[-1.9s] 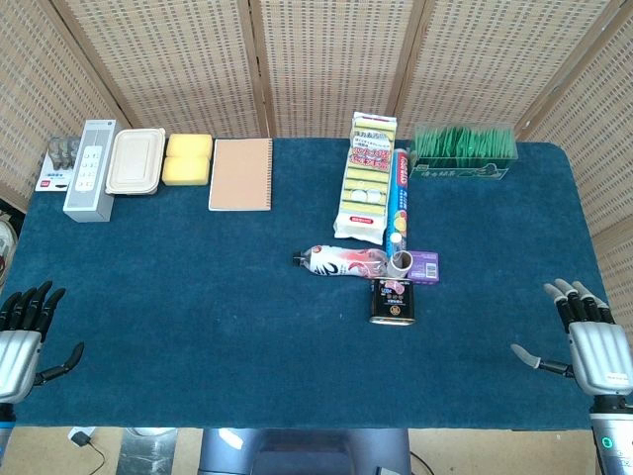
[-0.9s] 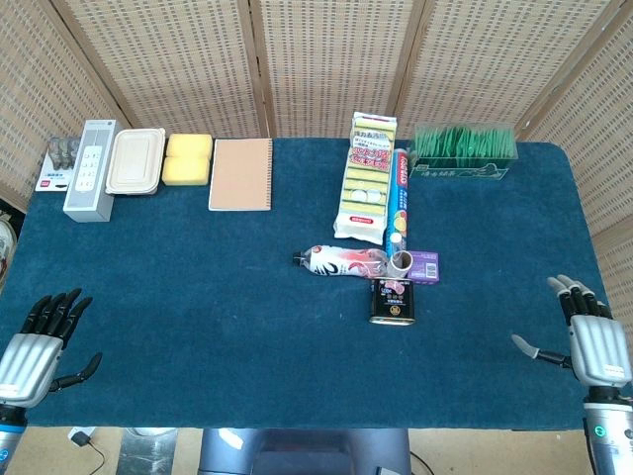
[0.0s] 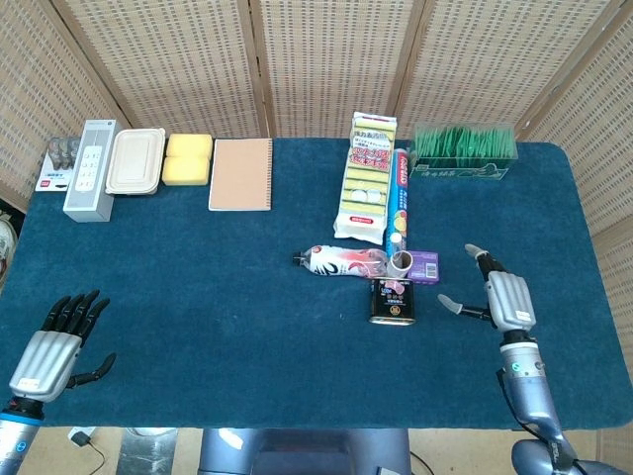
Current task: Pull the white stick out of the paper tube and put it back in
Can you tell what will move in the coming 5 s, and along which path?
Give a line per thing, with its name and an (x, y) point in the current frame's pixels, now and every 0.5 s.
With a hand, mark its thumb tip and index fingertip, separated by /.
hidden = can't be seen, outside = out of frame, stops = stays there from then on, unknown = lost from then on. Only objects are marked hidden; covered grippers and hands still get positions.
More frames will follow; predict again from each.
left robot hand: (114, 354)/(109, 299) (117, 355)/(112, 301) (119, 357)/(116, 303) (121, 360)/(119, 305) stops
right robot hand: (439, 296)/(467, 246) (415, 285)/(441, 238) (393, 277)/(417, 232) (375, 278)/(398, 233) (375, 276)/(393, 230) (384, 269)/(399, 223) (387, 267)/(403, 224) (381, 271)/(398, 234) (378, 272)/(387, 241) (380, 268)/(386, 240) (388, 264)/(393, 238)

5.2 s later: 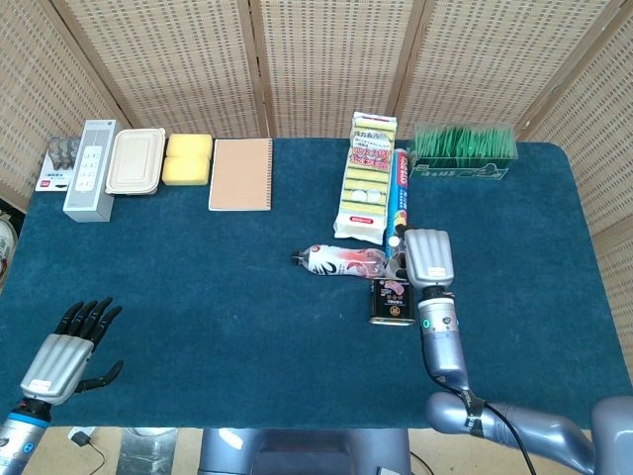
white-capped translucent stick: (395, 256) (395, 257) (392, 257) (393, 253) (396, 248) (402, 239) (423, 229) (463, 223) (516, 225) (493, 264) (456, 292)
left robot hand: (123, 361)/(121, 308) (123, 361)/(122, 308) (122, 361)/(121, 308) (122, 361)/(121, 308) (122, 362)/(121, 308) (122, 363)/(121, 309) (121, 364)/(120, 309) (118, 361)/(115, 306) (110, 356)/(105, 301) stops
right robot hand: (391, 262)/(396, 237) (390, 262)/(397, 237) (388, 261)/(393, 237) (390, 257)/(394, 235) (394, 253)/(398, 229) (400, 245)/(403, 223) (418, 238)/(423, 217) (457, 231)/(466, 213) (508, 233)/(519, 215) (489, 273)/(494, 256) (451, 300)/(457, 283)

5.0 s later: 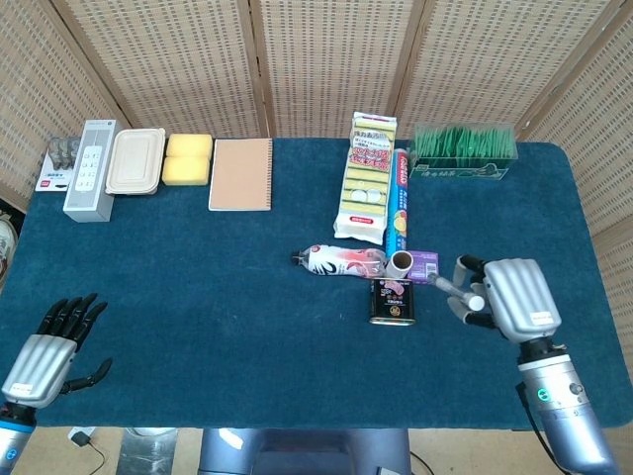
white-capped translucent stick: (456, 292) (429, 295) (432, 288) (436, 280) (438, 278) (429, 269) (427, 265) (421, 258) (419, 257) (415, 258) (412, 258)
right robot hand: (451, 300)/(457, 283) (425, 304)/(429, 289) (427, 297)/(433, 282) (431, 288)/(437, 274) (433, 285)/(438, 271) (426, 277)/(428, 261) (423, 271)/(425, 256) (415, 265)/(419, 249) (415, 263)/(417, 248) (411, 264)/(414, 248) (409, 265)/(411, 249)

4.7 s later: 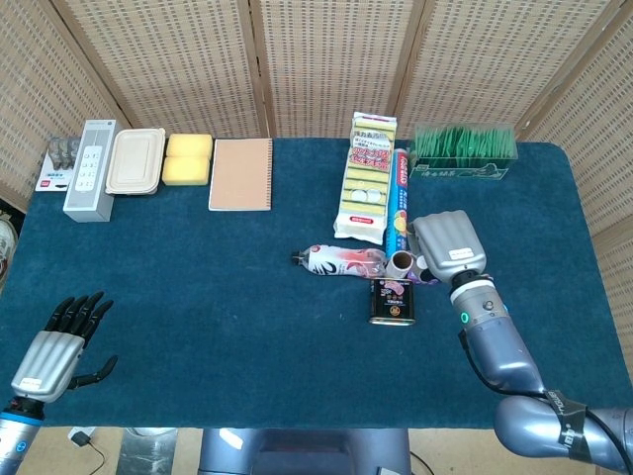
white-capped translucent stick: (415, 257) (410, 258) (402, 260) (395, 261) (397, 255) (401, 255) (400, 259) (398, 262) stops
right robot hand: (411, 263)/(414, 248) (407, 265)/(409, 249) (399, 270)/(399, 252) (390, 270)/(391, 252) (391, 263)/(391, 246) (396, 258)/(397, 244) (396, 262)/(397, 246) (394, 265)/(395, 248) (389, 267)/(390, 250) (386, 266)/(385, 248) (389, 262)/(387, 244)

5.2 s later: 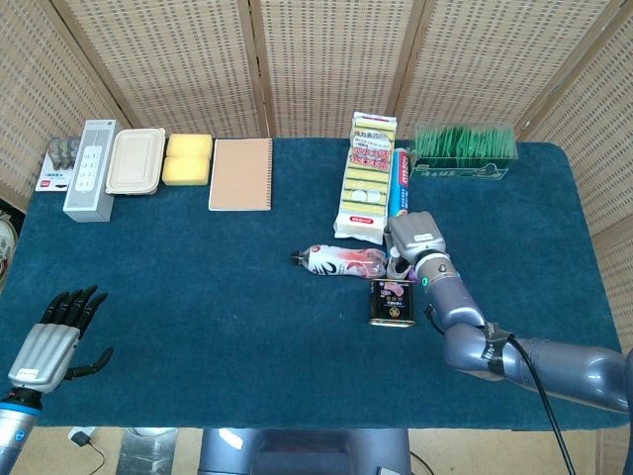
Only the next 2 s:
right robot hand: (392, 261)/(389, 242) (398, 264)/(392, 236) (408, 251)/(400, 211) (430, 248)/(421, 207) (492, 269)/(489, 222)

